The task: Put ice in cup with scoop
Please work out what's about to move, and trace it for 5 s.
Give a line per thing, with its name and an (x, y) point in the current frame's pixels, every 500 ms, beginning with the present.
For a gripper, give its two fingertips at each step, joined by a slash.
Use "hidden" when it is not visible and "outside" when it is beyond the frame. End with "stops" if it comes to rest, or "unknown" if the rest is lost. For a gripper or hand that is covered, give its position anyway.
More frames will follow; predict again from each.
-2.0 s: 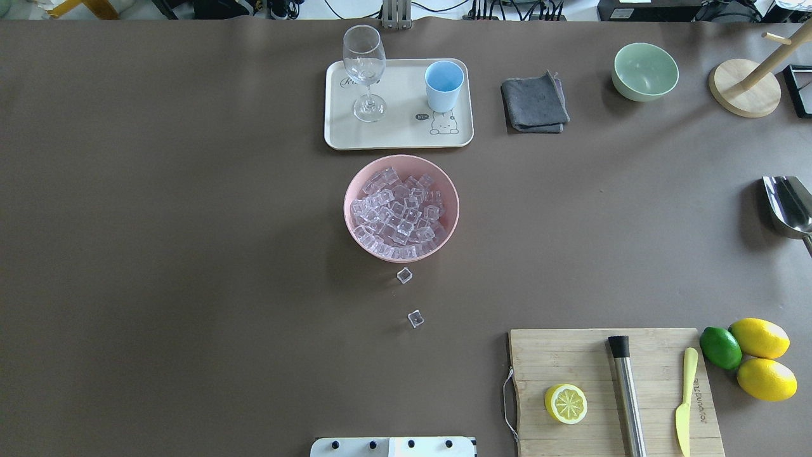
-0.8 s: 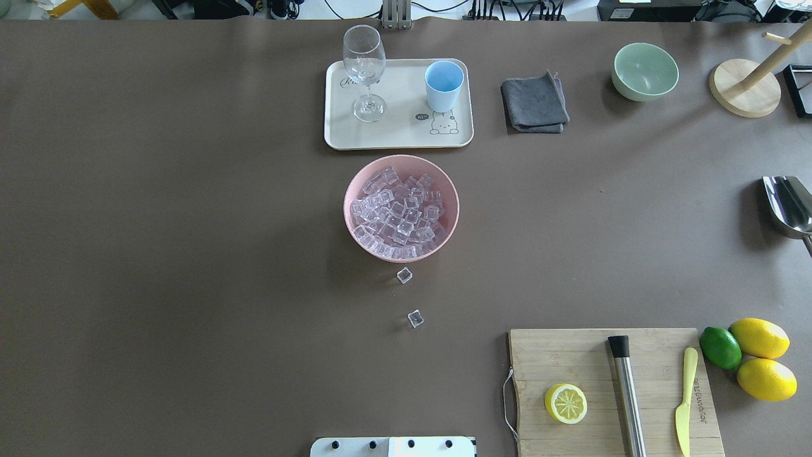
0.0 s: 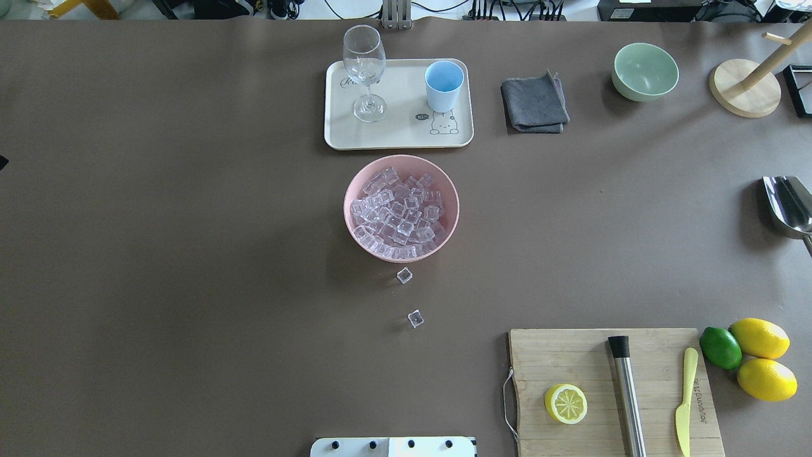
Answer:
metal scoop: (794, 215) (794, 215) (794, 215) (794, 215) (794, 214) (794, 212) (774, 185) (741, 141) (699, 119) (645, 141) (575, 166)
robot's left gripper: outside (63, 153)/(91, 186) (171, 172)/(186, 214) (241, 207)/(246, 254) (289, 222)/(288, 268) (317, 213)/(314, 259) (333, 204)/(330, 249) (335, 203)/(338, 247) (338, 208)/(340, 251) (345, 216)/(346, 260) (347, 218)/(348, 262)
robot's right gripper: outside outside (799, 253)/outside (794, 262)/outside (796, 267)/outside (800, 266)/(811, 267) (790, 247)/(800, 245) (754, 198)/(764, 194) (741, 170)/(751, 164) (716, 175)/(722, 165) (649, 192)/(653, 180)

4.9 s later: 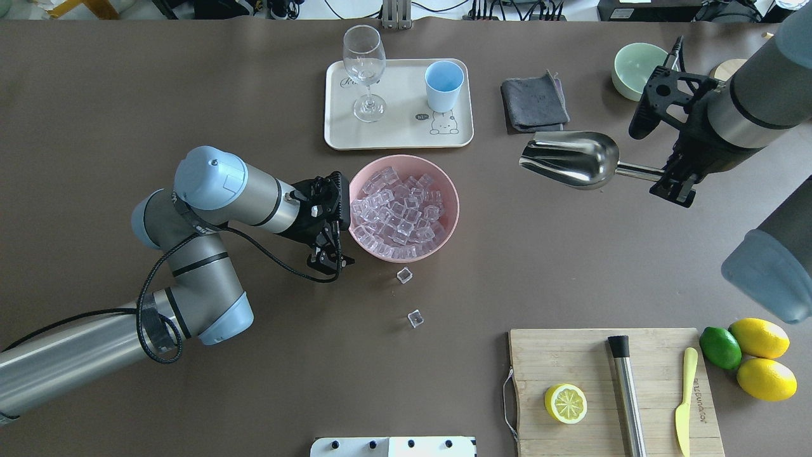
metal scoop: (585, 163) (534, 180) (494, 186) (478, 199) (459, 209) (445, 213) (435, 215) (430, 216) (426, 215) (422, 214) (419, 211)
clear ice cube: (378, 231) (378, 231) (378, 231) (378, 231) (378, 231) (375, 231) (372, 231) (372, 231) (373, 232) (376, 242) (372, 290)
clear ice cube: (373, 188) (373, 188) (373, 188) (373, 188) (373, 188) (368, 186) (362, 183) (355, 178) (349, 173) stops
robot's right gripper: (661, 188)/(665, 176) (603, 200)/(606, 187) (554, 196)/(556, 183) (541, 199)/(542, 186) (526, 204)/(526, 192) (506, 207)/(506, 195) (495, 208)/(495, 196) (497, 212)/(497, 200) (501, 224)/(502, 212) (491, 232)/(493, 220) (483, 237)/(485, 226)

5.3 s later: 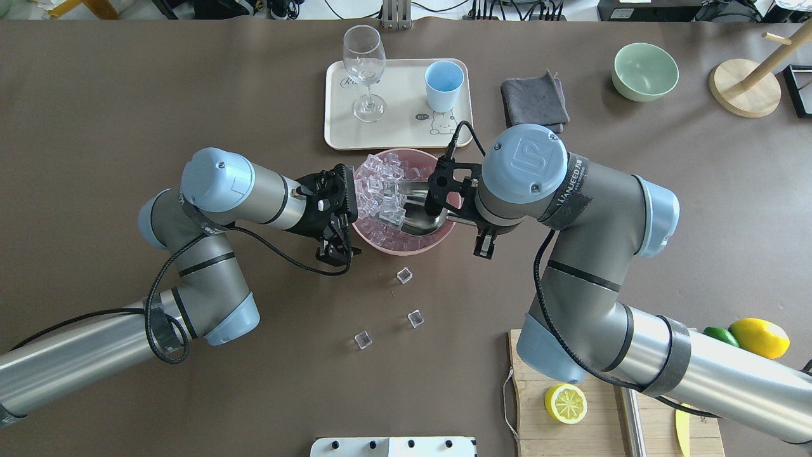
metal scoop: (417, 208) (420, 199) (432, 183) (449, 159) (469, 123) (483, 92) (491, 72) (491, 77) (490, 85) stops
small heap of clear ice cubes: (386, 202) (390, 190) (401, 173) (419, 147) (438, 110) (453, 78) (465, 60) (464, 69) (463, 80) stops
robot's left gripper: (349, 209)/(354, 252) (351, 208)/(356, 252) (350, 208)/(355, 252) (348, 209)/(353, 253) (343, 209)/(347, 252) (338, 209)/(343, 254) (296, 214)/(305, 261) (229, 208)/(247, 250) (106, 138)/(136, 168) outside outside
robot's right gripper: (480, 234)/(483, 223) (479, 232)/(482, 221) (487, 227)/(491, 217) (497, 211)/(503, 202) (516, 179)/(523, 170) (527, 140)/(534, 132) (530, 116)/(537, 109) (533, 118)/(540, 111) (537, 119)/(544, 111) (543, 117)/(549, 109) (546, 113)/(552, 104)

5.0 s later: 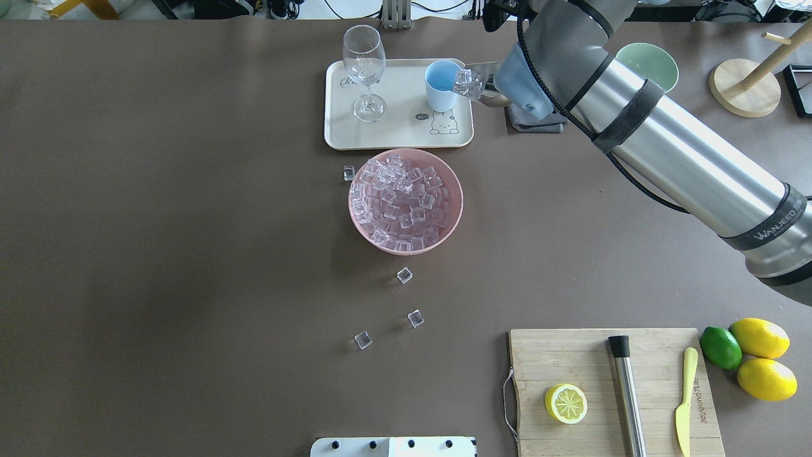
metal scoop: (492, 84) (491, 76) (513, 80) (570, 92) (666, 121) (743, 156) (784, 186) (798, 203) (798, 214) (796, 220) (796, 220)
small heap of clear ice cubes: (467, 83) (446, 78) (441, 83) stops
robot's right gripper: (546, 112)/(552, 103) (545, 98)/(551, 90) (548, 97)/(554, 88) (612, 119)/(619, 111) (704, 166)/(714, 160) (760, 206)/(772, 203) (803, 238)/outside outside outside outside outside

